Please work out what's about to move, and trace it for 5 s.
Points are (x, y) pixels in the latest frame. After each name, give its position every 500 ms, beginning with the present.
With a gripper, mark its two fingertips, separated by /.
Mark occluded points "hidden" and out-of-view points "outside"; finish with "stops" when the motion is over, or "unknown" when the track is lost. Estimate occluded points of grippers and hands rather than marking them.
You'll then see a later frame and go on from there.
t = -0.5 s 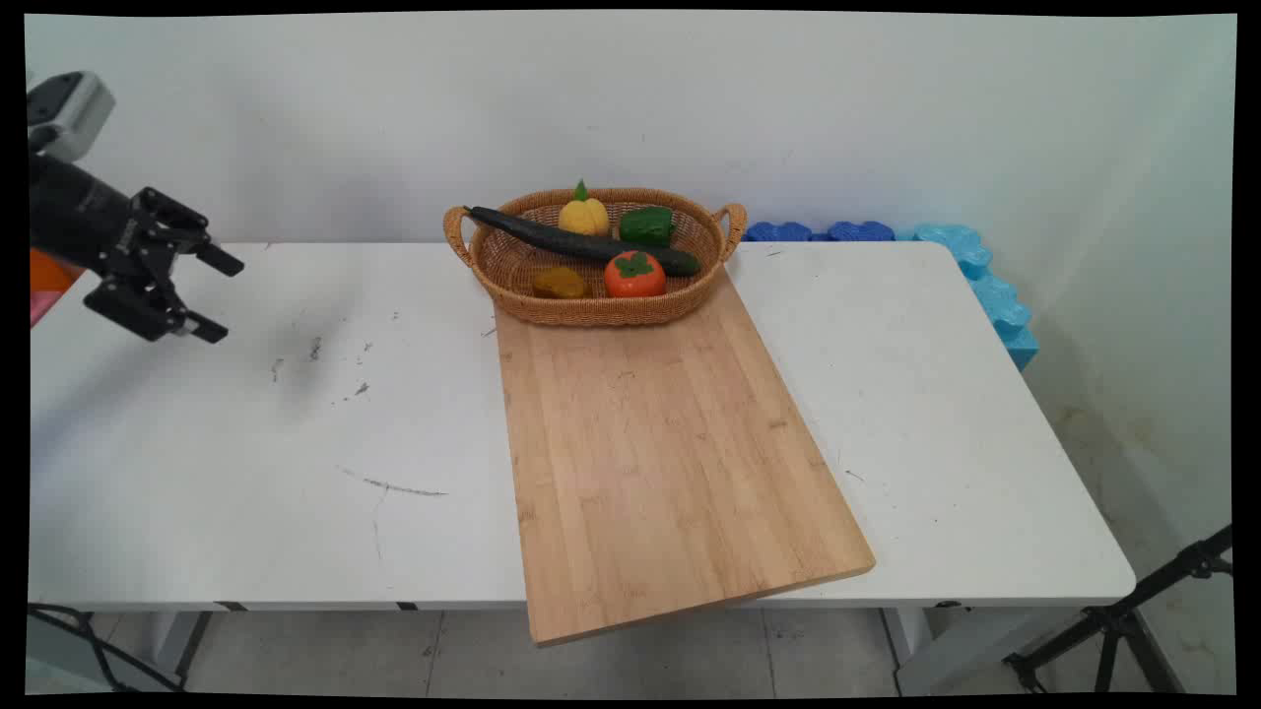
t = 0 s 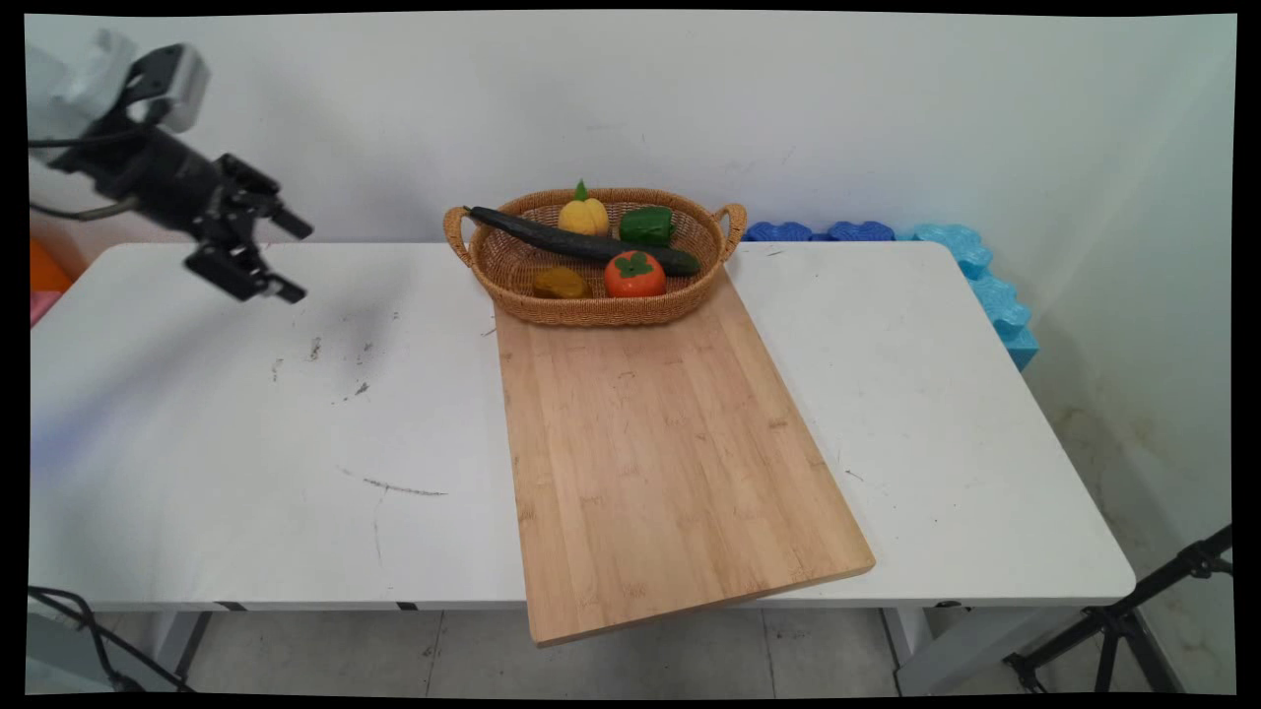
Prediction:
robot gripper: (299, 297)/(307, 232) (375, 283)/(383, 220) (451, 268)/(458, 207) (523, 255)/(530, 196) (538, 270)/(549, 211) (539, 286)/(560, 233) (533, 296)/(562, 247) (527, 303)/(562, 254) (535, 300)/(562, 256) (543, 298)/(563, 258) (552, 290)/(565, 252)

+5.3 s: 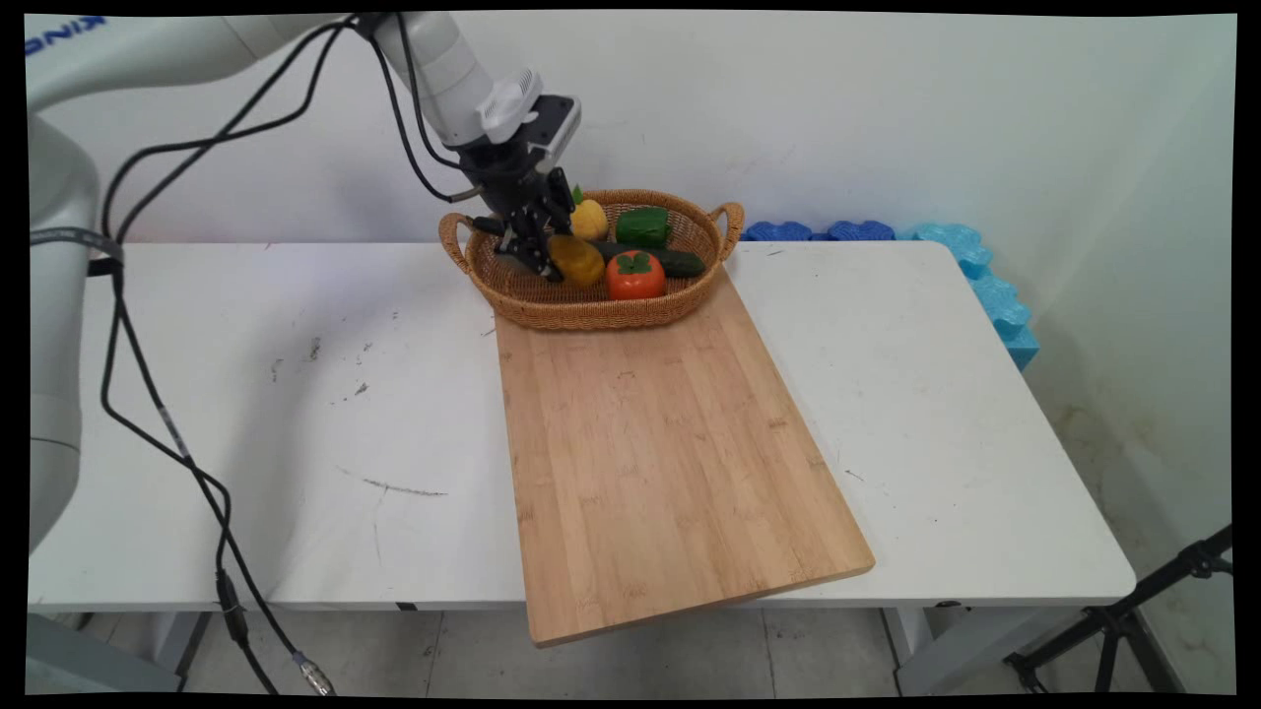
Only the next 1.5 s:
brown potato: (573, 258) (591, 264) (625, 295) (651, 327)
robot gripper: (556, 278)/(567, 236) (574, 286)/(579, 240) (609, 321)/(611, 272) (638, 354)/(637, 306)

